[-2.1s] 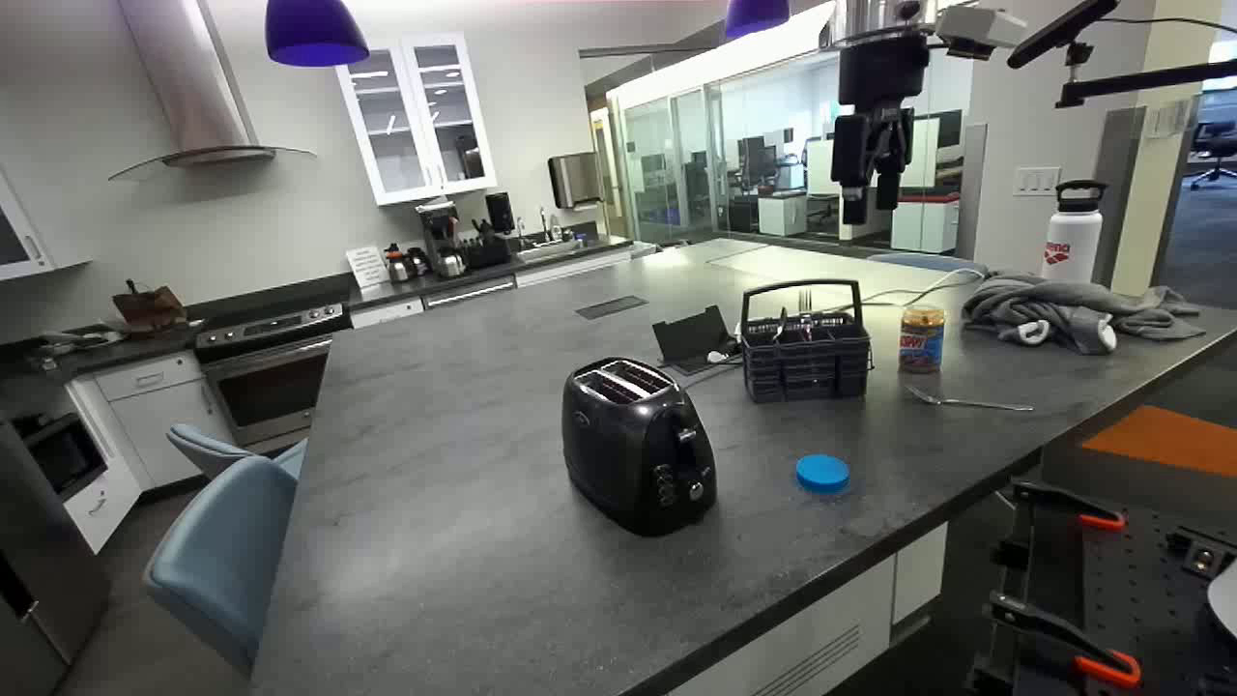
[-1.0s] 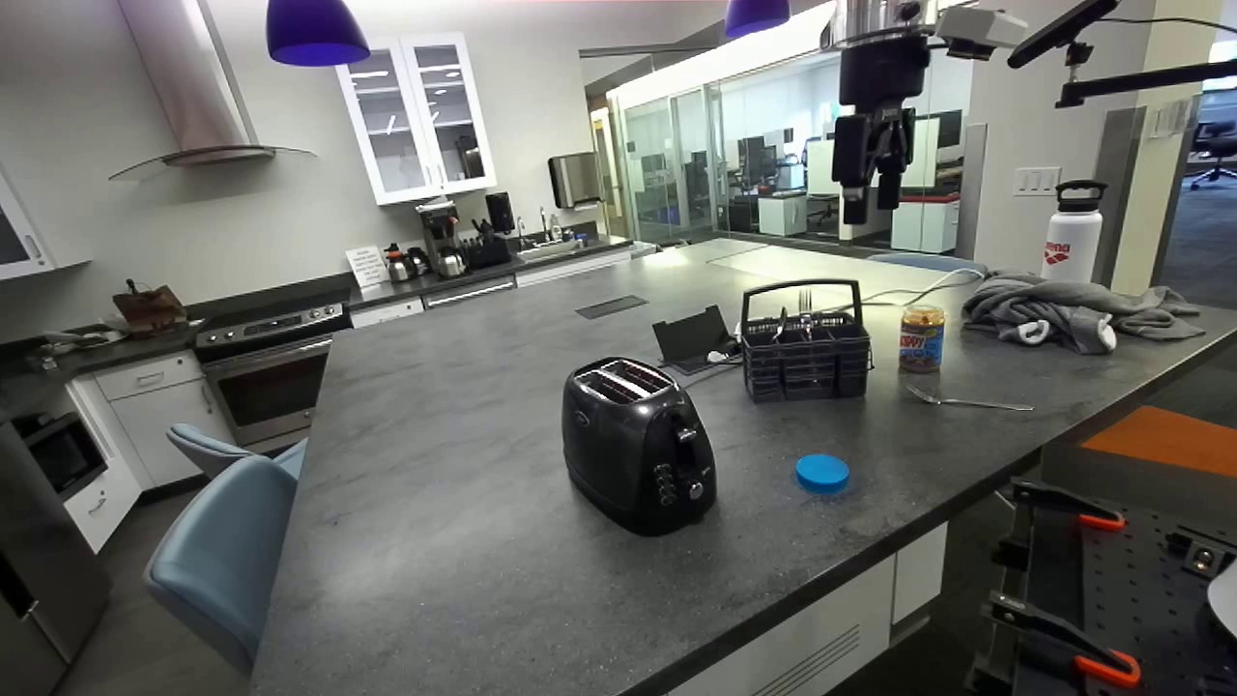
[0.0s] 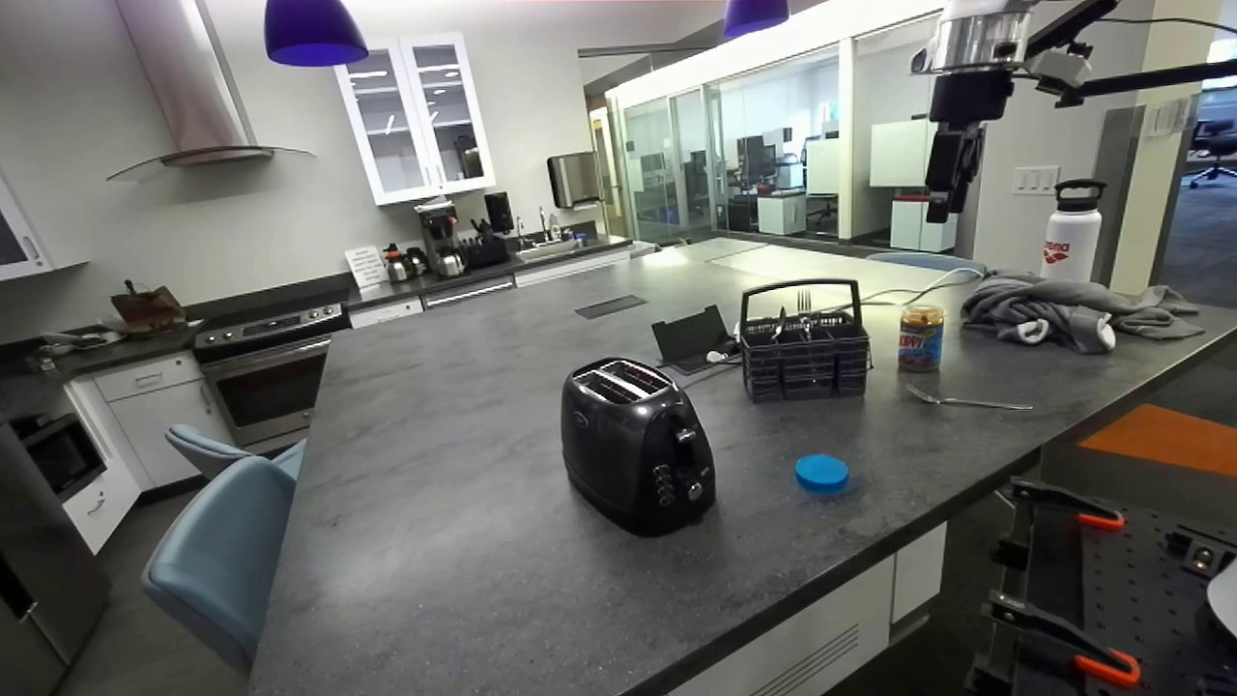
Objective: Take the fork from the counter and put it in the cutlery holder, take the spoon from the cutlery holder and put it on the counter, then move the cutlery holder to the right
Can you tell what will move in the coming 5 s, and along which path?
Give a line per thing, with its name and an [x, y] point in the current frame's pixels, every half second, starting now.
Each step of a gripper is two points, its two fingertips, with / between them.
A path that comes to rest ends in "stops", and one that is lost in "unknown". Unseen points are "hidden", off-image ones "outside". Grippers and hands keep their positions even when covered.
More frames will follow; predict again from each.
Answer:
gripper: [950, 214]/[936, 223] [982, 253]/[983, 264] [987, 264]/[989, 277] [993, 265]/[991, 287] [992, 305]/[1000, 330] [975, 320]/[991, 345] [974, 327]/[989, 352] [963, 339]/[975, 364] [964, 353]/[973, 378] [960, 373]/[970, 397] [961, 386]/[969, 405]

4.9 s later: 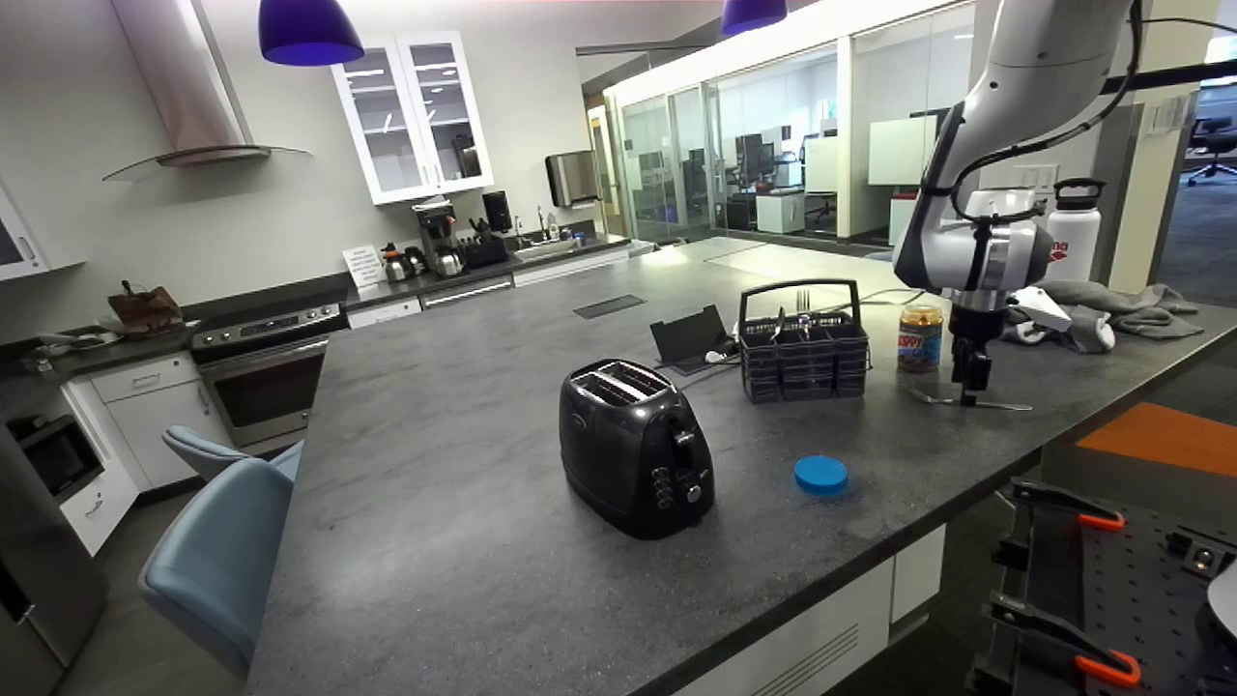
silver fork: [968, 400] [967, 399] [966, 398] [962, 388] [951, 362] [931, 320] [915, 298] [883, 296] [849, 277] [836, 263] [825, 251]
gripper: [960, 381]/[970, 404] [962, 394]/[965, 404] [962, 399]/[963, 401] [959, 389]/[960, 391] [948, 367]/[950, 369] [923, 313]/[924, 315] [920, 301]/[921, 303] [870, 301]/[871, 303] [839, 273]/[838, 275] [824, 259]/[823, 260] [821, 251]/[819, 253]

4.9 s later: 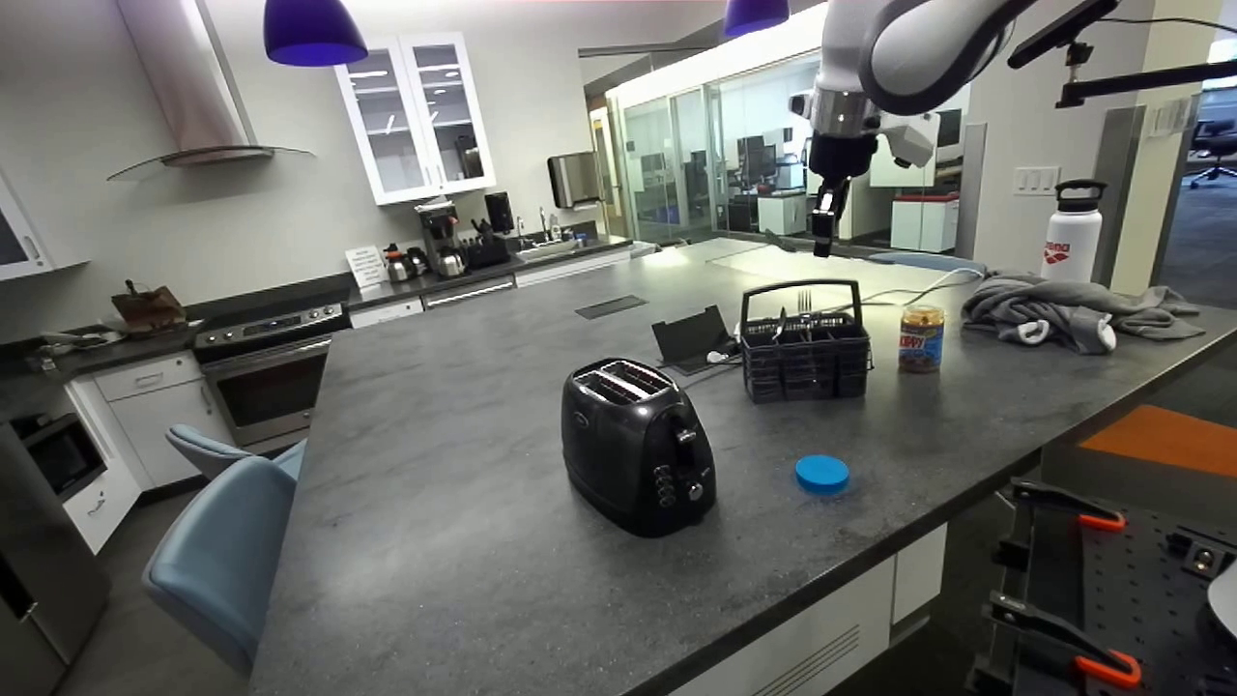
silver fork: [825, 251] [825, 246] [825, 240] [822, 231] [817, 219] [812, 208] [828, 227] [842, 245] [849, 263] [838, 273] [824, 278]
gripper: [821, 252]/[820, 254] [825, 255]/[824, 258] [824, 249]/[821, 252] [817, 212]/[813, 214] [819, 212]/[815, 214] [810, 203]/[806, 204] [835, 232]/[831, 233] [840, 242]/[835, 243] [851, 259]/[846, 260] [843, 269]/[838, 270] [824, 270]/[820, 272]

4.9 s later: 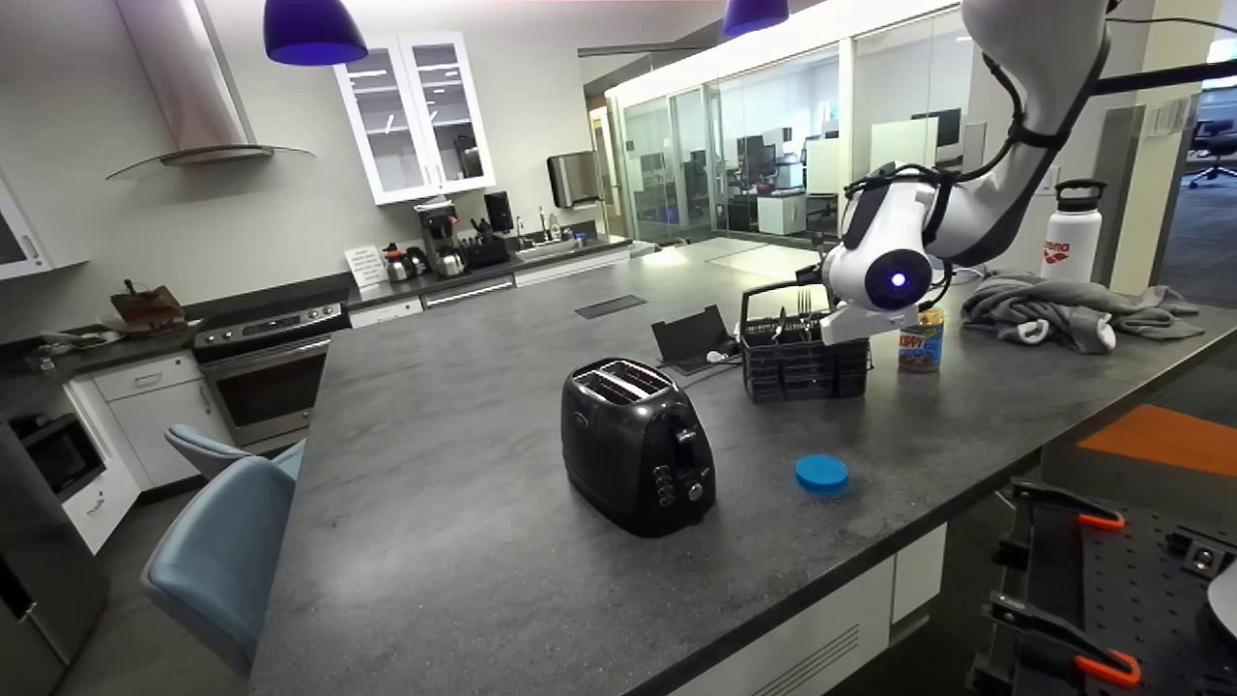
silver fork: [823, 276] [828, 288] [832, 300] [834, 314] [834, 327] [835, 339] stops
gripper: [826, 270]/[821, 271] [825, 280]/[821, 282] [833, 292]/[829, 293] [841, 304]/[837, 305] [853, 303]/[826, 311] [845, 302]/[796, 314] [843, 305]/[795, 315] [843, 296]/[794, 301] [833, 295]/[785, 298] [824, 301]/[775, 304] [812, 306]/[765, 311]

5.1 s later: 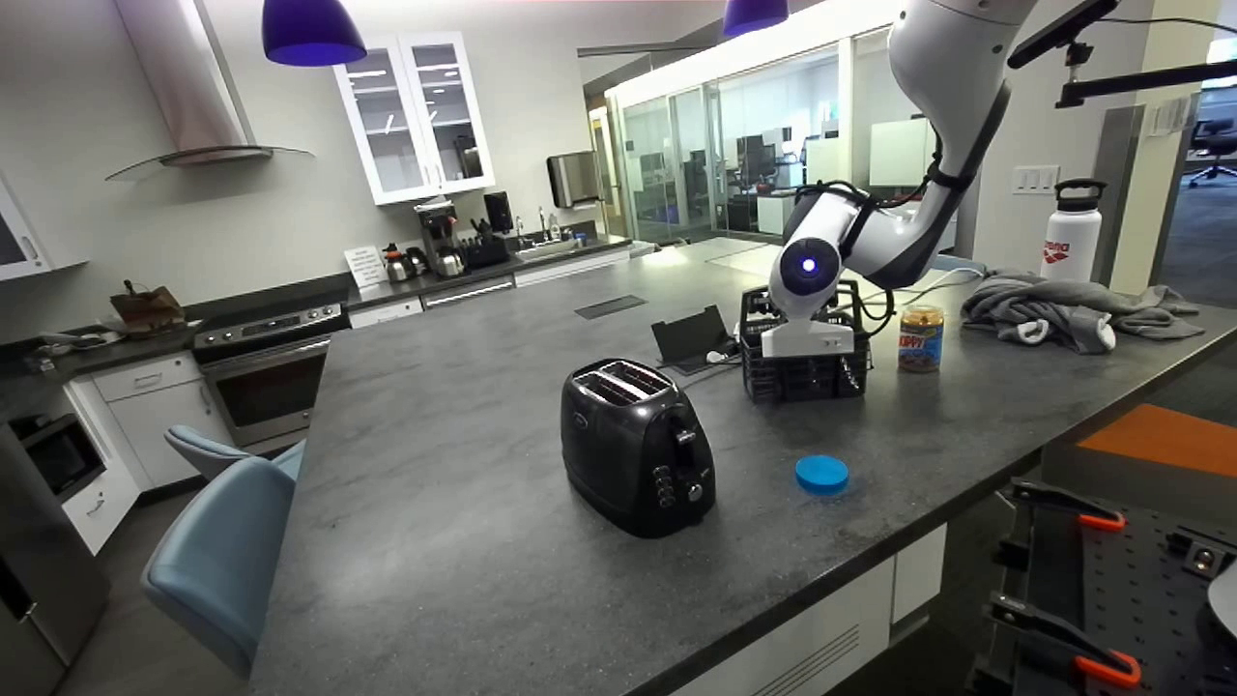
silver spoon: [769, 348] hidden hidden hidden hidden hidden hidden hidden hidden [746, 271] [751, 284]
gripper: [812, 307]/[765, 312] [807, 316]/[760, 320] [805, 319]/[758, 321] [801, 320]/[766, 320] [784, 321]/[777, 321] [774, 317]/[772, 317] [770, 311]/[768, 311] [769, 305]/[767, 305] [767, 269]/[765, 269] [758, 235]/[756, 236] [771, 252]/[769, 252]

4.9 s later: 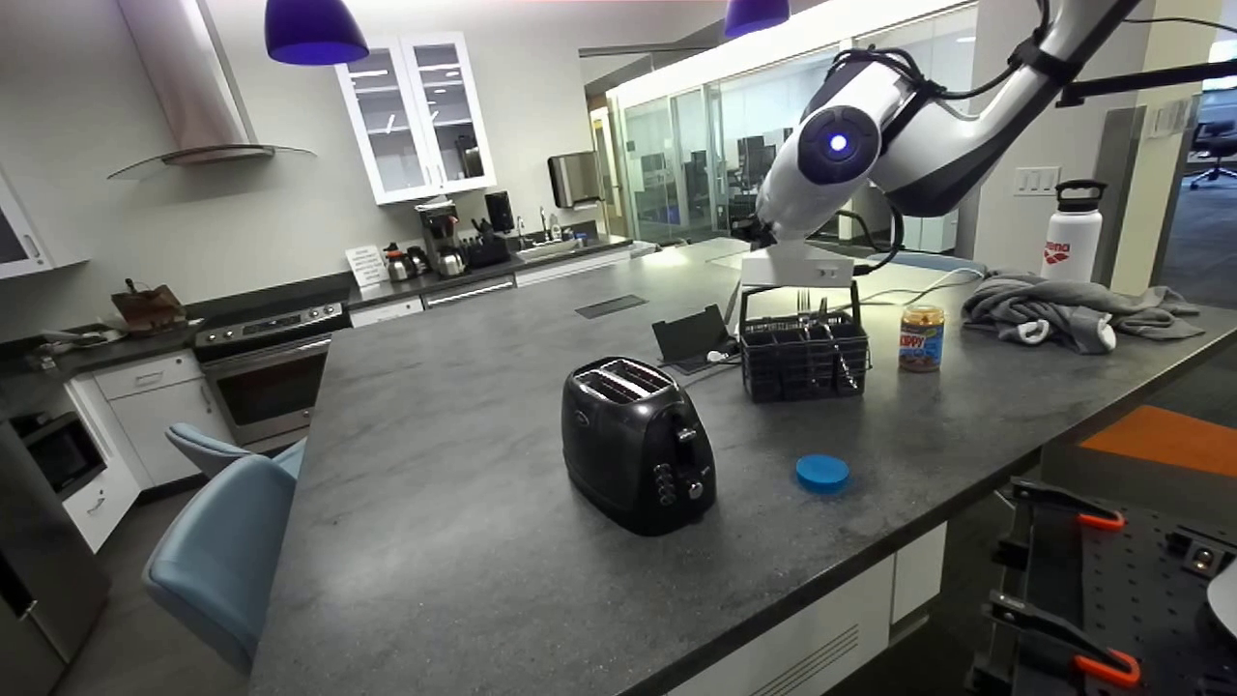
silver spoon: [744, 278] [768, 297] [785, 288] [801, 316] [811, 343] [808, 367] [798, 386] [799, 402] [809, 418] [819, 434] [821, 437]
gripper: [763, 244]/[761, 244] [790, 272]/[788, 272] [817, 266]/[814, 265] [833, 288]/[831, 287] [845, 322]/[842, 321] [833, 338]/[831, 337] [819, 366]/[817, 365] [818, 382]/[801, 379] [824, 380]/[778, 373] [829, 349]/[777, 348] [825, 315]/[773, 320]

